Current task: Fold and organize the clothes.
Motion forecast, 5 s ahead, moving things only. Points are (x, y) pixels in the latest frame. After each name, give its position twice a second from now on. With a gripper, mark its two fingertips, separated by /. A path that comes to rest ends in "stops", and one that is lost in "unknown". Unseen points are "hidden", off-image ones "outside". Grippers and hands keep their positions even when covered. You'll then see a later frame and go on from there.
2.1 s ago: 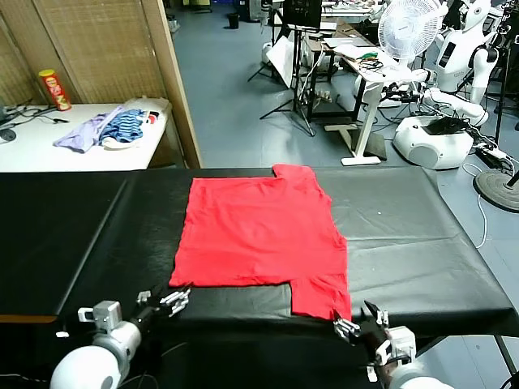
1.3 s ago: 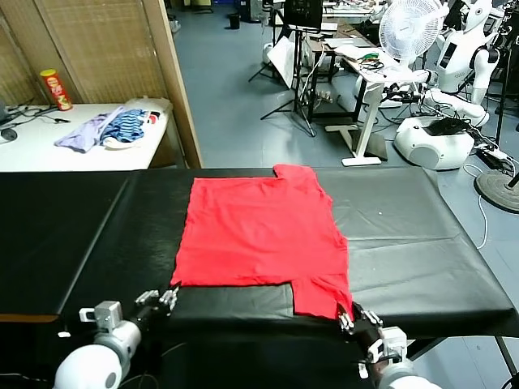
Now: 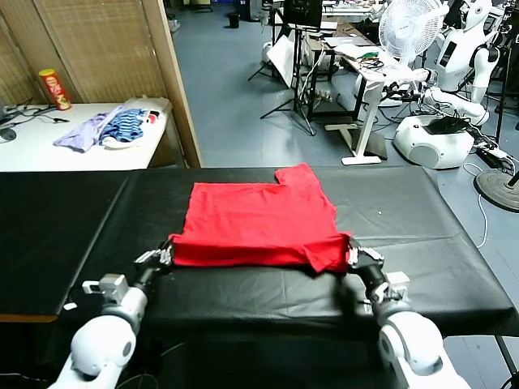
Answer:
red T-shirt: (262, 223) (262, 222) (263, 221) (263, 221) (262, 224) (263, 237) (266, 252) stops
robot's left gripper: (175, 239)/(178, 239) (180, 234)/(183, 234) (165, 246)/(193, 248) (164, 258)/(192, 258) (175, 262)/(179, 262) (168, 279)/(171, 280) (157, 295)/(176, 300) (151, 243)/(182, 247) (174, 205)/(200, 205) (180, 213)/(205, 213) (192, 210)/(196, 210)
robot's right gripper: (341, 229)/(339, 229) (340, 229)/(331, 231) (362, 247)/(332, 253) (351, 258)/(325, 264) (342, 263)/(340, 264) (354, 291)/(351, 291) (373, 302)/(349, 306) (381, 237)/(348, 241) (355, 193)/(328, 194) (330, 196)/(307, 196) (312, 197)/(309, 197)

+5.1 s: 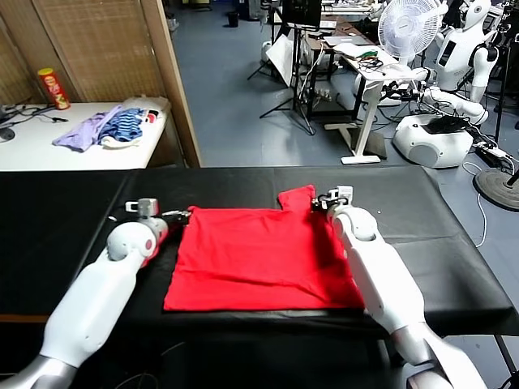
red T-shirt: (265, 256) (261, 256) (259, 266) (260, 272) (260, 272) (261, 273) (260, 270) (258, 267) (255, 267) (251, 267) (211, 262)
robot's left gripper: (192, 207)/(194, 207) (182, 204)/(185, 204) (177, 231)/(179, 231) (176, 262)/(180, 263) (161, 244)/(190, 250) (178, 247)/(192, 246) (178, 240)/(180, 240) (160, 239)/(187, 241) (166, 264)/(190, 263) (177, 262)/(180, 262) (109, 240)/(112, 240)
robot's right gripper: (313, 194)/(311, 194) (323, 202)/(321, 202) (338, 241)/(335, 241) (342, 258)/(334, 259) (366, 230)/(336, 232) (344, 238)/(320, 238) (331, 234)/(329, 234) (348, 236)/(322, 236) (352, 234)/(322, 235) (358, 229)/(327, 230) (366, 228)/(333, 228)

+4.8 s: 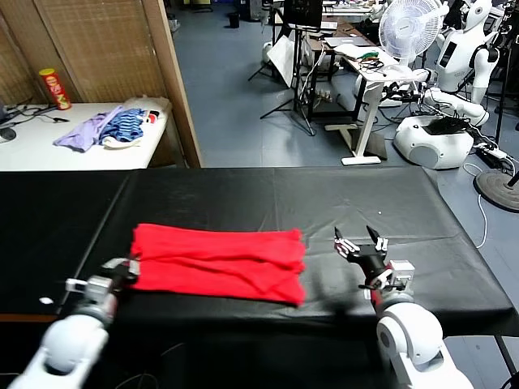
red T-shirt: (217, 263) (200, 259) (222, 261) (223, 262) (224, 263) (224, 263) (224, 263) (222, 262) (191, 255) (151, 248) (149, 252)
robot's left gripper: (136, 249)/(139, 250) (155, 239)/(159, 239) (234, 245)/(237, 246) (246, 248)/(250, 249) (217, 227)/(244, 228) (175, 240)/(203, 238) (175, 250)/(195, 240) (187, 258)/(195, 251) (165, 247)/(168, 247) (86, 211)/(90, 212) (151, 229)/(154, 230)
robot's right gripper: (364, 227)/(332, 228) (370, 232)/(337, 232) (373, 240)/(340, 240) (353, 236)/(321, 239) (300, 234)/(271, 242) (281, 241)/(255, 254) (286, 219)/(257, 226) (308, 206)/(278, 209) (341, 226)/(310, 226) (351, 237)/(319, 237) (349, 245)/(317, 245)

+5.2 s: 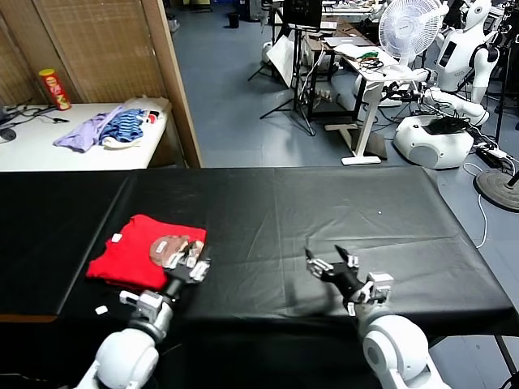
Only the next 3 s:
red T-shirt: (148, 254) (148, 254) (163, 252) (194, 247) (255, 233) stops
robot's left gripper: (189, 243)/(199, 246) (179, 203)/(213, 215) (152, 196)/(190, 208) (138, 203)/(176, 212) (137, 232)/(172, 237) (136, 253)/(170, 256) (132, 294)/(167, 297)
robot's right gripper: (334, 247)/(304, 249) (252, 258)/(227, 262) (194, 263)/(174, 267) (218, 255)/(216, 256) (307, 221)/(291, 233) (351, 246)/(319, 260) (384, 310)/(345, 311)

